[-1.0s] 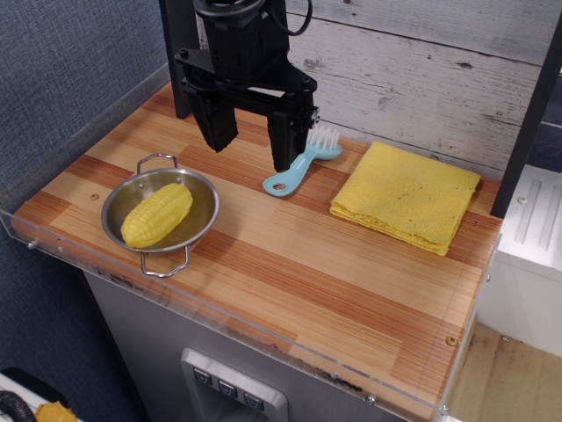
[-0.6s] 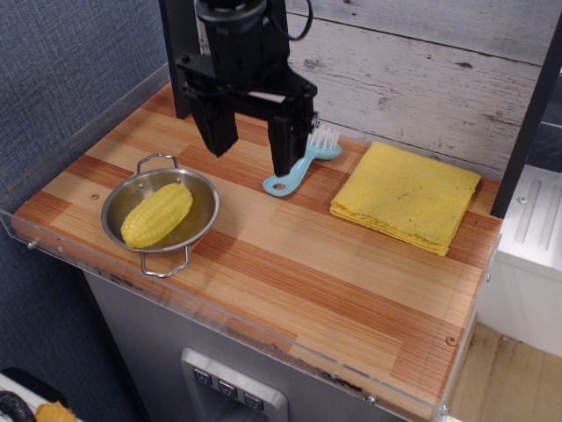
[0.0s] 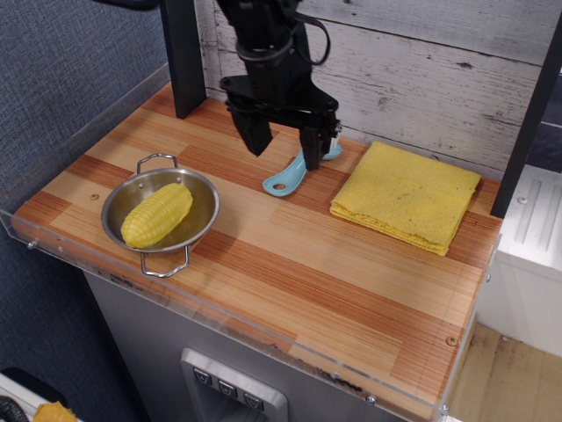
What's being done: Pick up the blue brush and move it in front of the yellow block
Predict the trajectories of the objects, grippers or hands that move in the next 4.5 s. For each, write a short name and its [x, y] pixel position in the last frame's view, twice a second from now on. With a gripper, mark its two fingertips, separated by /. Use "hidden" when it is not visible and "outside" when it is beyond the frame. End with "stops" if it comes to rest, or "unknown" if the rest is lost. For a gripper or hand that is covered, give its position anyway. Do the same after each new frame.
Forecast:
light blue brush: [306, 158] [306, 158] [304, 156] [313, 170] [329, 194] [354, 256] [372, 308] [372, 307] [370, 311] [370, 311]
black robot gripper: [258, 154]/[312, 169] [271, 161]/[317, 174] [279, 166]/[310, 176] [292, 182]/[318, 191] [308, 204]/[337, 215] [333, 272]/[365, 284] [351, 328]/[385, 341] [346, 314]/[387, 328] [330, 266]/[405, 287] [257, 147]/[333, 163]

